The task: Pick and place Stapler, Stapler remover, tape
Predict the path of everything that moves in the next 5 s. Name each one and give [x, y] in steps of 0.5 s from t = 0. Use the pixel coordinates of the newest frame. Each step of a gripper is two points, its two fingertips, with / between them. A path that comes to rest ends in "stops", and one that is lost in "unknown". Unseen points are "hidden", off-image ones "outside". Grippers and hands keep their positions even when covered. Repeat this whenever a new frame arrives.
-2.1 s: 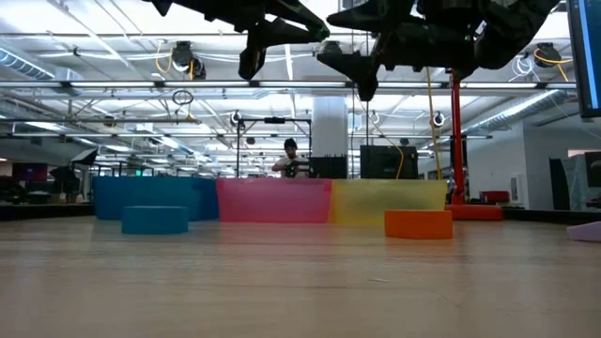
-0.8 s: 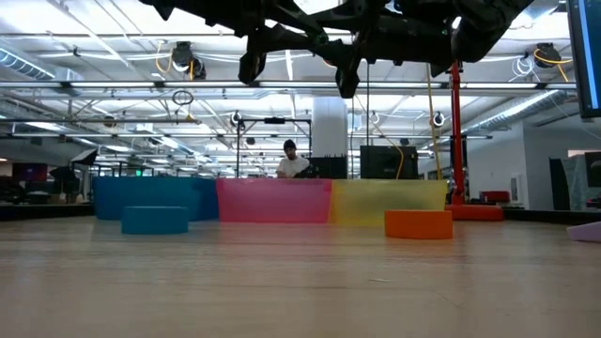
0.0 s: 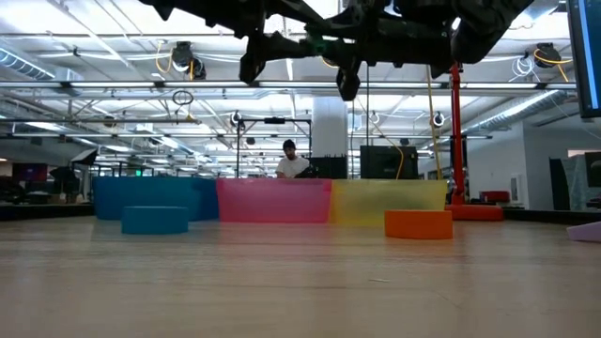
green staple remover: [316, 42] [326, 107] [376, 180] hidden hidden hidden hidden hidden hidden hidden hidden
robot's left gripper: [315, 50]/[321, 23] [297, 85]/[310, 44] [282, 107]/[299, 77] [282, 109]/[299, 81] [281, 110]/[298, 81] [282, 108]/[298, 78] [278, 107]/[292, 74] [274, 103]/[291, 69] [263, 89]/[280, 52] [151, 95]/[161, 34] outside
robot's right gripper: [302, 36]/[301, 44] [312, 102]/[314, 107] [359, 166]/[362, 167] [371, 184]/[374, 184] [371, 186]/[378, 185] [368, 174]/[377, 174] [392, 119]/[395, 130] [439, 122]/[441, 135] [452, 103]/[451, 117] [458, 92]/[456, 107] [455, 96]/[455, 110]

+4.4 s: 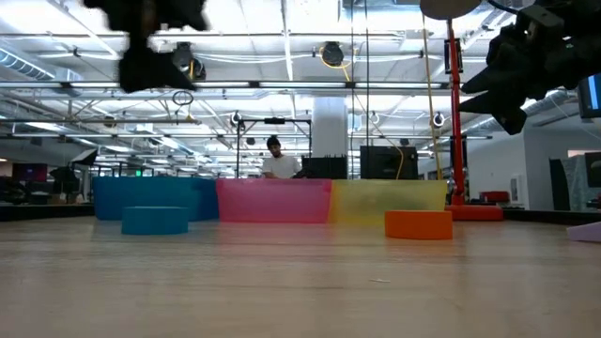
robot's left gripper: [200, 90]/[211, 37] outside outside outside outside outside outside outside [159, 17]/[164, 8] outside outside
robot's right gripper: [458, 93]/[457, 109] [455, 96]/[455, 110] [455, 95]/[455, 110] [455, 95]/[455, 110] [455, 95]/[455, 110] [455, 95]/[455, 110] [454, 94]/[454, 109] [447, 76]/[446, 93] [441, 11]/[429, 31] outside outside

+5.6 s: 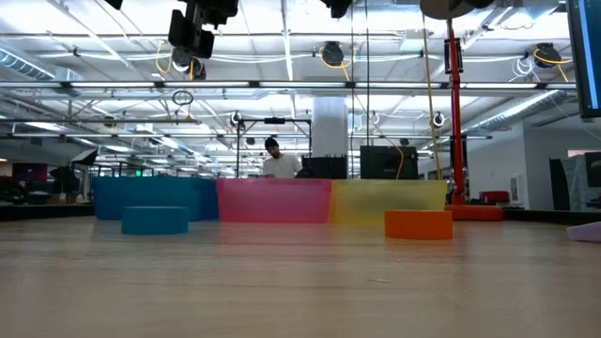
red tape roll: hidden hidden hidden [275, 12] [285, 57] [298, 105] [276, 88] [264, 100] [259, 131] hidden hidden
robot's left gripper: outside outside outside [263, 27]/outside [202, 140]/[210, 125] [189, 103]/[197, 91] [182, 76]/[189, 62] stops
robot's right gripper: outside outside outside outside/[265, 1] [284, 61]/[285, 61] [295, 104]/[297, 105] [264, 75]/[266, 77] [273, 108]/[275, 109] [261, 139]/[263, 140] [294, 188]/[296, 188] [303, 198]/[305, 198]

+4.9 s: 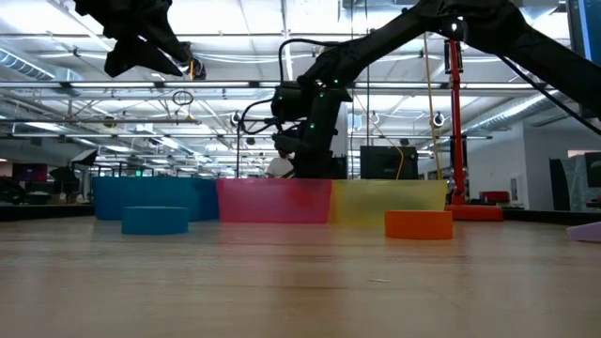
blue tape roll: [155, 220] [155, 220] [155, 220] [155, 220] [155, 220] [155, 220] [156, 220] [158, 218] [175, 189] [239, 100] [275, 88]
robot's left gripper: [183, 76]/[189, 63] [183, 75]/[189, 63] [182, 72]/[187, 59] [175, 113]/[177, 103] [156, 180]/[162, 174] [147, 207]/[159, 203] [147, 208]/[160, 204] [135, 230]/[147, 228] [142, 225]/[145, 224] [272, 73]/[274, 69] [266, 83]/[268, 82]
robot's right gripper: [301, 197]/[303, 197] [299, 198]/[304, 200] [301, 151]/[306, 155] [321, 82]/[322, 89] [360, 35]/[360, 45] [369, 35]/[368, 45] stops

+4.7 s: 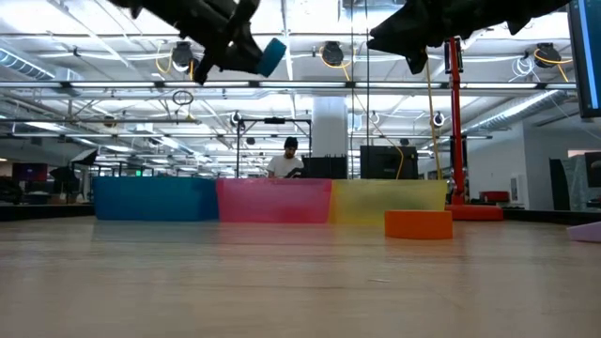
blue tape roll: [270, 57] [278, 115] hidden hidden hidden hidden hidden hidden hidden hidden hidden
robot's left gripper: [268, 70]/[271, 67] [273, 113]/[275, 113] [259, 189]/[262, 190] [253, 192]/[257, 193] [251, 192]/[259, 194] [254, 158]/[265, 158] [279, 85]/[287, 75] [268, 70]/[277, 52] [243, 69]/[254, 52] [238, 74]/[250, 58] [238, 75]/[249, 59]
robot's right gripper: [368, 35]/[367, 44] [368, 35]/[367, 45] [367, 39]/[367, 48] [367, 39]/[367, 48] [367, 39]/[367, 48] [368, 32]/[367, 41] [401, 42]/[394, 53] [446, 144]/[439, 151] [426, 169]/[421, 176] [401, 161]/[395, 175] [415, 186]/[407, 200]

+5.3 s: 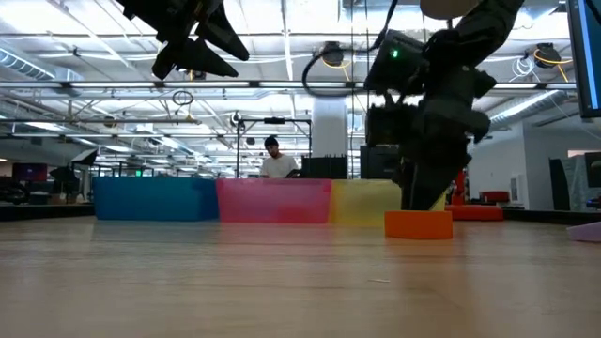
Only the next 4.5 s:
orange tape roll: [419, 224] [419, 224] [420, 224] [418, 224] [417, 224] [403, 203] [338, 102] [295, 116] hidden hidden
robot's right gripper: [413, 219]/[405, 228] [408, 230]/[404, 235] [358, 139]/[358, 139] [398, 164]/[394, 174] [417, 227]/[410, 236] [412, 243]/[411, 244] [334, 116]/[335, 118] [290, 101]/[291, 102] [291, 174]/[292, 174] [297, 191]/[300, 191]

